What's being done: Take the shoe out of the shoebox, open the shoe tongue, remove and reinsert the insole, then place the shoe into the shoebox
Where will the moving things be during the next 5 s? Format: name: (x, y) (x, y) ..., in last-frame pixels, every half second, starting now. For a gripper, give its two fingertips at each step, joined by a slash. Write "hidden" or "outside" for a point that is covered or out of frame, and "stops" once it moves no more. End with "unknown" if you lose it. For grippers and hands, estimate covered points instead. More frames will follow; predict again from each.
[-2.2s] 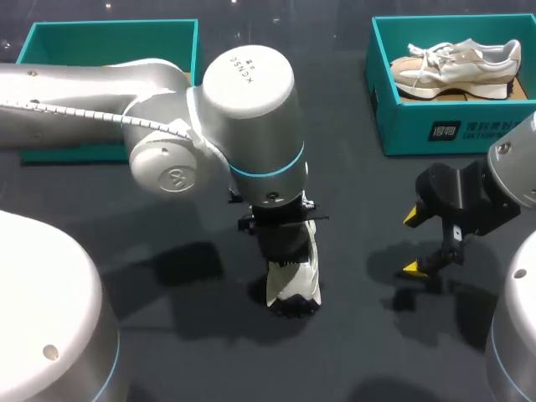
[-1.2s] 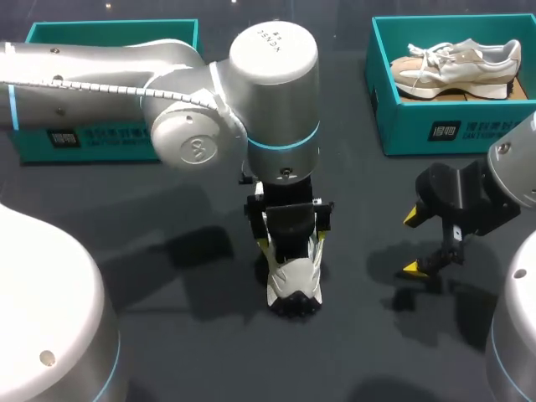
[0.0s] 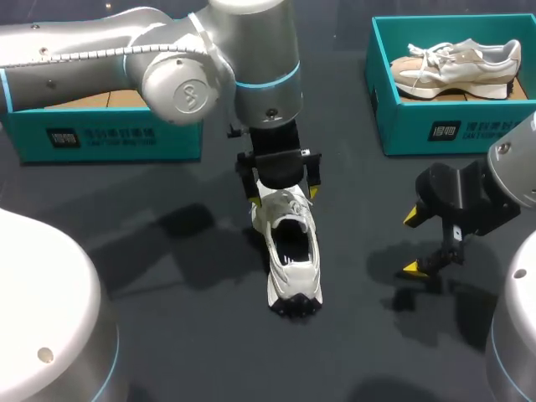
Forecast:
robot's left gripper: (307, 197)/(262, 206) (290, 180)/(270, 184) (287, 191)/(274, 194) (291, 226)/(277, 228) (292, 221)/(279, 223) (303, 233)/(286, 236) (301, 211)/(264, 224) (308, 204)/(257, 222) (299, 205)/(260, 241) (291, 224)/(276, 271) (297, 228)/(289, 275)

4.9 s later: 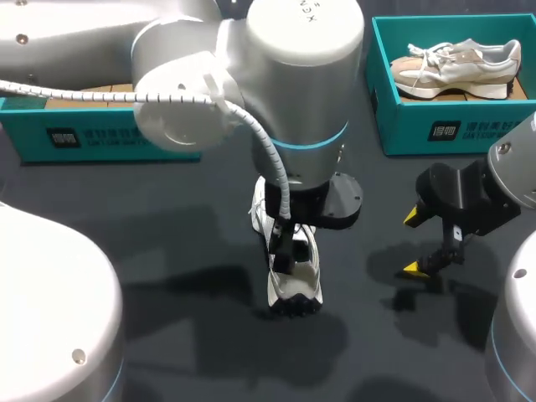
white sneaker with black logo: (289, 247) (289, 247) (289, 247) (289, 247) (288, 245) (282, 228) (269, 181) (257, 139) (244, 111) (202, 58) (156, 44)
robot's left gripper: (294, 224)/(284, 271) (299, 249)/(298, 295) (297, 263)/(300, 308) (297, 274)/(304, 319) (296, 285)/(300, 308) (300, 293)/(301, 300) (289, 253)/(289, 260) (254, 188)/(253, 195) (250, 178)/(249, 184) (185, 104)/(184, 110) (118, 83)/(116, 89)

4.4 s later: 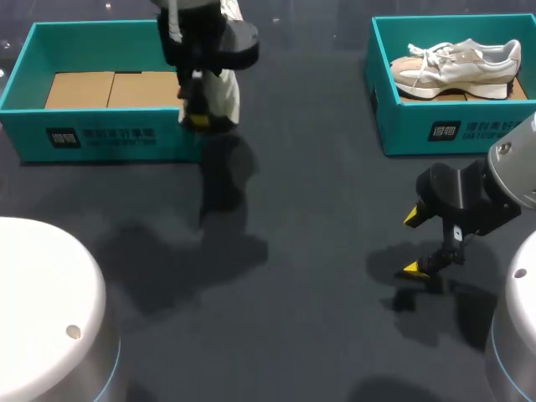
white sneaker with black logo: (211, 60) (165, 46) (119, 32) (74, 18) (71, 16) (69, 14) (67, 12) (80, 21) (89, 29) (91, 51) (94, 71)
robot's left gripper: (205, 119)/(203, 125) (122, 84)/(121, 89) (110, 79)/(108, 85) (60, 44)/(58, 49) (34, 31)/(30, 35) (28, 40)/(22, 43) (9, 31)/(2, 33) (6, 24)/outside (14, 38)/(7, 37) (18, 64)/(11, 63) (20, 68)/(13, 67)

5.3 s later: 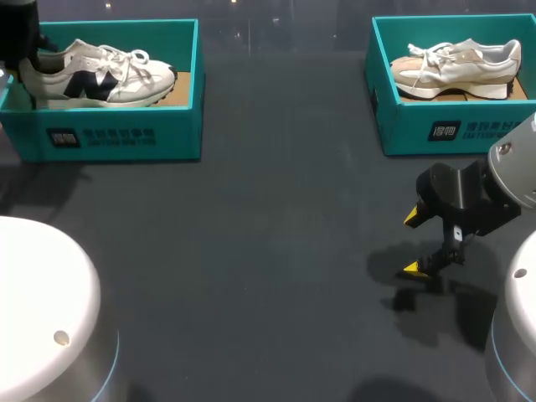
white sneaker with black logo: (98, 79) (106, 97) (111, 106) stops
robot's left gripper: (26, 81)/(19, 79) (34, 98)/(28, 97) (41, 112)/(35, 111) (45, 116)/(39, 115) (52, 117)/(35, 113) (64, 102)/(26, 97) (65, 79)/(22, 76) (39, 54)/outside (32, 54)/outside stops
robot's right gripper: (408, 273)/(408, 231) (408, 273)/(408, 231) (408, 273)/(408, 231) (408, 273)/(408, 231) (408, 273)/(408, 231) (408, 273)/(408, 231) (408, 273)/(408, 231) (408, 273)/(408, 231) (408, 273)/(408, 231) (415, 242)/(426, 205) (430, 177)/(449, 148)

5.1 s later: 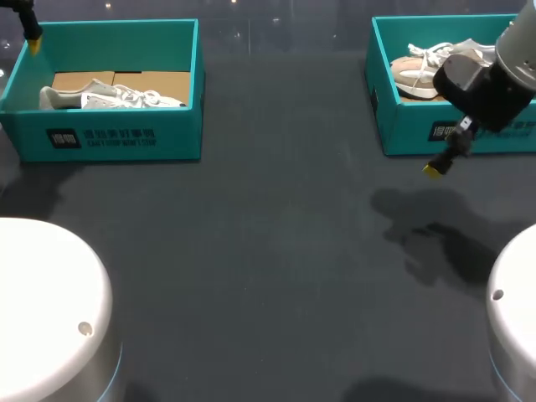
robot's right gripper: (427, 176)/(447, 147) (441, 148)/(470, 125) (446, 100)/(484, 92) (449, 76)/(492, 74) (442, 60)/(488, 59) (462, 40)/(505, 41) (467, 40)/(510, 43) (478, 41)/(518, 43) (484, 46)/(524, 45) (490, 55)/(529, 51) (492, 60)/(529, 56)

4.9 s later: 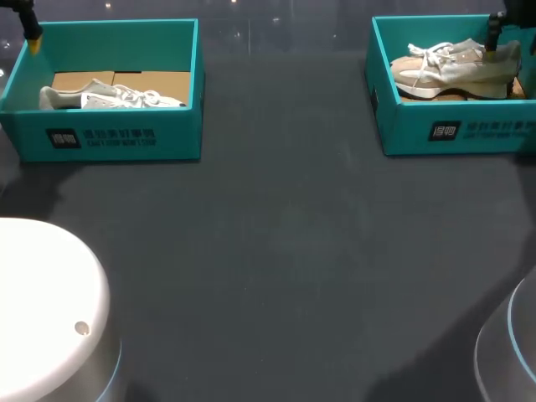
beige and white sneaker: (457, 71) (457, 71) (457, 71) (452, 72) (453, 67) (460, 49) (463, 26) (462, 16) (460, 13) (443, 18) (402, 35)
robot's right gripper: (491, 59)/(529, 54) (493, 65)/(525, 61) (491, 71)/(523, 68) (499, 74)/(515, 73) (504, 73)/(511, 73) (522, 47)/(529, 46) (534, 15)/outside outside outside outside (484, 24)/(494, 23)

